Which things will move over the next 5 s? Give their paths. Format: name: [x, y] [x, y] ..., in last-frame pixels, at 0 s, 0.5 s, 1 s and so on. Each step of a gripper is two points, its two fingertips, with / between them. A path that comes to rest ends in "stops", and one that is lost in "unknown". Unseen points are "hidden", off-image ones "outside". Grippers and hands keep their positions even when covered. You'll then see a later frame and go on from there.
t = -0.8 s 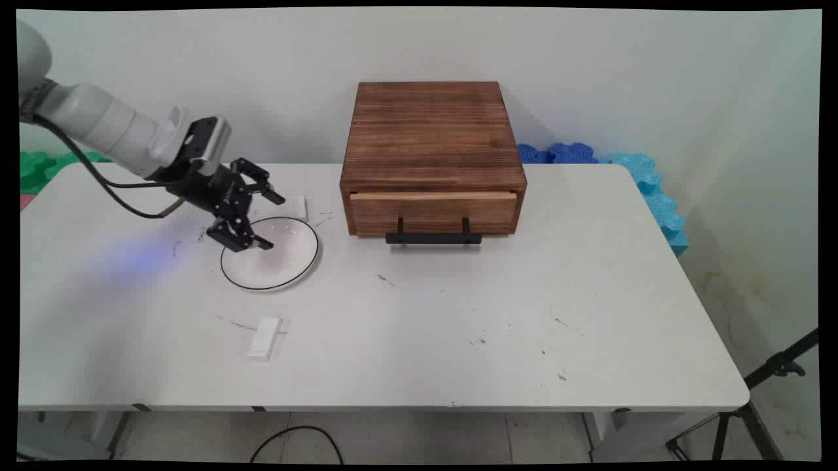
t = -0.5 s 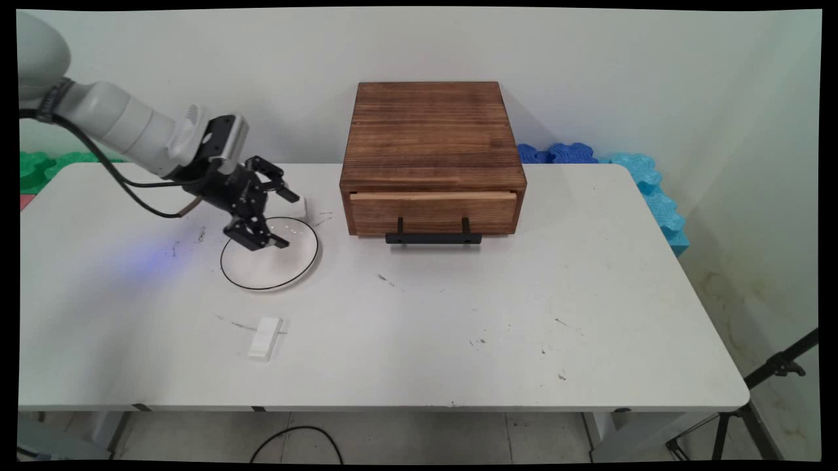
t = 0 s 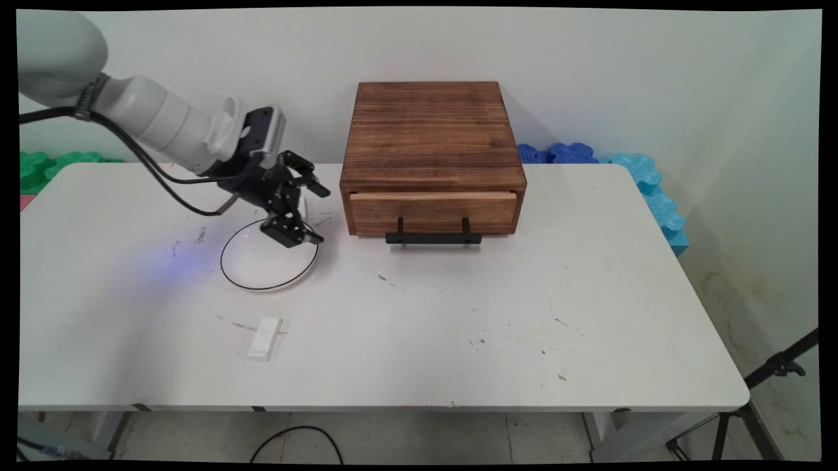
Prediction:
black robot gripper: [327, 194]/[321, 239] [355, 192]/[353, 239] [380, 199]/[381, 245] [395, 205]/[398, 251] [410, 211]/[415, 257] [422, 217]/[429, 263] [426, 224]/[432, 269] [427, 231]/[433, 275] [426, 239]/[432, 284] [424, 250]/[431, 298] [423, 267]/[431, 317]

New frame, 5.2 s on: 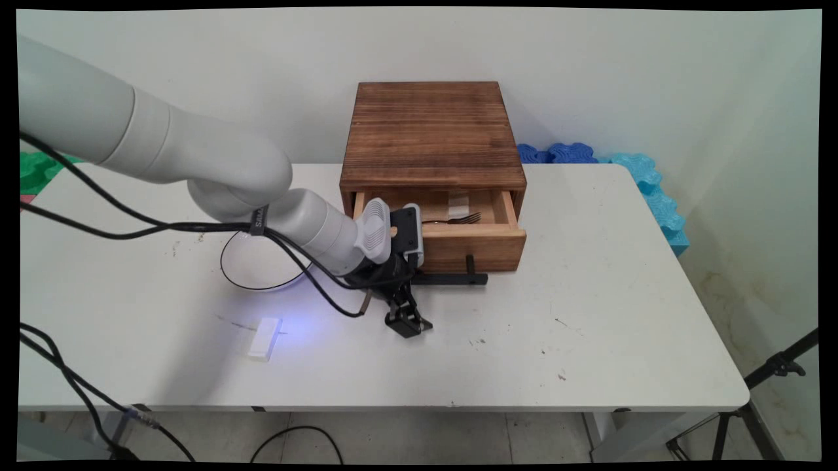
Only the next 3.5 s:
wooden drawer with black handle: [436, 234] [437, 243] [439, 251] [439, 260] [440, 268] [441, 277] [442, 283] [443, 288]
metal fork: [431, 221] [431, 236] [431, 250] [432, 264] [432, 279] [432, 291] [432, 301] [432, 307]
metal table knife: hidden [429, 196] [430, 208] [431, 218] [431, 230] [432, 240] [432, 248] [432, 253]
black robot gripper: [423, 275]/[431, 326] [423, 293]/[432, 348] [423, 311]/[432, 369] [420, 328]/[429, 389] [419, 348]/[427, 412] [418, 365]/[426, 432] [417, 379]/[424, 448] [416, 387]/[423, 458]

